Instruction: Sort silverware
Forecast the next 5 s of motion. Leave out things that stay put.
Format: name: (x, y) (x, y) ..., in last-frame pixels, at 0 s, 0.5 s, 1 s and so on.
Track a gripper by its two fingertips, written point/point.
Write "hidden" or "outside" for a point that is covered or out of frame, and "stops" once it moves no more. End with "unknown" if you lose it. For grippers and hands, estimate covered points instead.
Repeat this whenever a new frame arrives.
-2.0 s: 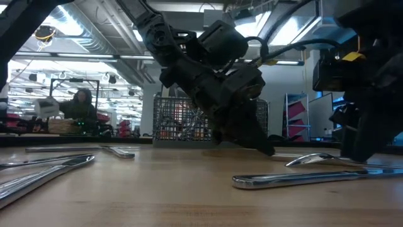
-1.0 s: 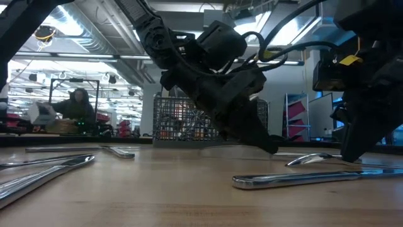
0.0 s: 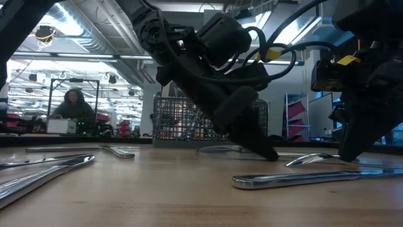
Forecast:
silver table knife: (254, 153) (254, 153) (249, 150) (222, 111) (186, 63) (172, 65) (159, 68) (155, 73) (151, 77) (152, 85) (160, 96)
robot's left gripper: (267, 167)/(269, 168) (264, 170)/(265, 170) (265, 164)/(265, 164) (225, 114)/(225, 114) (171, 47)/(171, 47) (149, 61)/(149, 61) (154, 55)/(154, 55) (156, 44)/(156, 44) (141, 59)/(141, 59) (141, 72)/(140, 72) (154, 86)/(153, 87)
robot's right gripper: (347, 168)/(346, 168) (347, 168)/(345, 168) (339, 149)/(333, 149) (316, 90)/(312, 89) (317, 77)/(313, 76) stops

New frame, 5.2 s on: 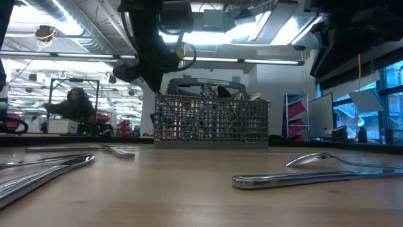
silver table knife: (164, 101) (161, 96) (159, 91) (158, 89) (158, 89) (158, 89) (160, 91) (162, 92) stops
robot's left gripper: (157, 90)/(155, 92) (167, 83)/(161, 88) (164, 68)/(161, 73) (130, 54)/(136, 54) (129, 63)/(138, 62) (137, 68)/(145, 67) (146, 76)/(151, 76) (151, 73)/(151, 73) (152, 75)/(152, 75) (141, 82)/(149, 81) (144, 82)/(153, 80)

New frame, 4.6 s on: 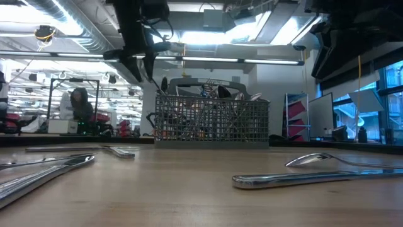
silver table knife: (163, 94) (164, 95) (164, 96) (166, 98) (167, 102) (169, 109) (171, 113) stops
robot's left gripper: (141, 82)/(150, 81) (145, 83)/(154, 81) (151, 82)/(160, 79) (149, 85)/(154, 84) (164, 74)/(164, 74) (165, 66)/(165, 65) (133, 59)/(134, 58) (37, 57)/(38, 56) outside outside outside
robot's right gripper: (318, 78)/(314, 77) (318, 78)/(314, 77) (318, 78)/(314, 77) (318, 78)/(314, 77) (318, 78)/(314, 77) (318, 78)/(314, 77) (314, 76)/(310, 74) (308, 71)/(304, 70) (311, 68)/(306, 68) stops

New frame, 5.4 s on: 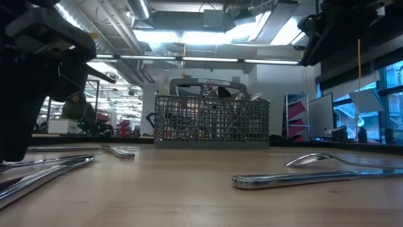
silver table knife: (39, 161) (53, 160) (73, 158) (109, 153) (119, 154) (119, 154) (119, 154) (120, 154) (122, 154) stops
silver table knife: (42, 177) (44, 176) (47, 174) (54, 171) stops
silver table knife: (117, 151) (123, 151) (129, 150) (139, 149) stops
robot's left gripper: outside/(13, 165) (41, 168)/(51, 165) (91, 161)/(93, 161) (148, 147)/(150, 147) (161, 138)/(163, 138) (100, 139)/(101, 139) (85, 146)/(85, 145) (118, 152)/(117, 154) (132, 145)/(134, 149) (128, 159)/(130, 165) (123, 168)/(124, 168)
robot's right gripper: (309, 65)/(304, 66) (308, 64)/(302, 65) (307, 63)/(302, 64) (295, 66)/(289, 66) (249, 94)/(243, 90) (192, 126)/(189, 122) (187, 139)/(185, 135) (186, 133)/(184, 131) (187, 134)/(185, 131) (196, 141)/(193, 138) (230, 136)/(227, 133)

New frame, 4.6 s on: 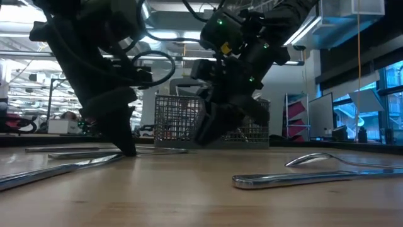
silver table knife: (171, 113) (171, 113) (171, 113) (171, 113) (171, 113) (171, 113) (171, 113) (171, 113) (171, 113) (166, 109) (164, 107)
silver table knife: (122, 154) (124, 154) (127, 154) (133, 150) (149, 124) (162, 82) (169, 67) (170, 79) (171, 92) (171, 101) (171, 102)
robot's left gripper: (125, 161)/(129, 166) (123, 168)/(124, 169) (131, 160)/(132, 161) (139, 154)/(141, 154) (152, 127)/(154, 126) (178, 72)/(179, 70) (177, 56)/(179, 55) (182, 76)/(184, 75) (183, 90)/(186, 89) (181, 86)/(188, 84) (174, 51)/(180, 46)
robot's right gripper: (201, 144)/(198, 142) (237, 129)/(233, 127) (243, 127)/(238, 126) (244, 128)/(240, 127) (264, 125)/(259, 123) (274, 75)/(270, 73) (288, 64)/(285, 63) (288, 64)/(284, 64) (288, 64)/(284, 64) (288, 64)/(284, 64) (291, 62)/(287, 63)

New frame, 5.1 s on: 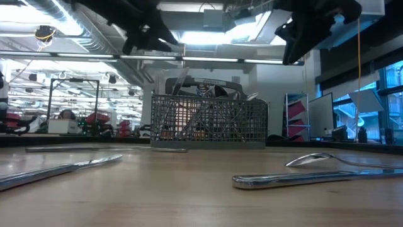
silver table knife: (140, 149) (140, 149) (140, 149) (139, 148) (137, 147) (136, 146) (135, 145) (135, 144) (142, 135) (139, 91) (145, 37)
robot's left gripper: (172, 50)/(177, 44) (153, 86)/(155, 82) (146, 133)/(146, 135) (134, 146)/(133, 148) (130, 154)/(129, 156) (130, 152)/(130, 153) (136, 145)/(136, 145) (134, 149)/(134, 149) (136, 147)/(136, 147) (137, 99)/(137, 99) (143, 42)/(143, 42)
robot's right gripper: (290, 63)/(285, 64) (290, 87)/(286, 89) (292, 101)/(288, 102) stops

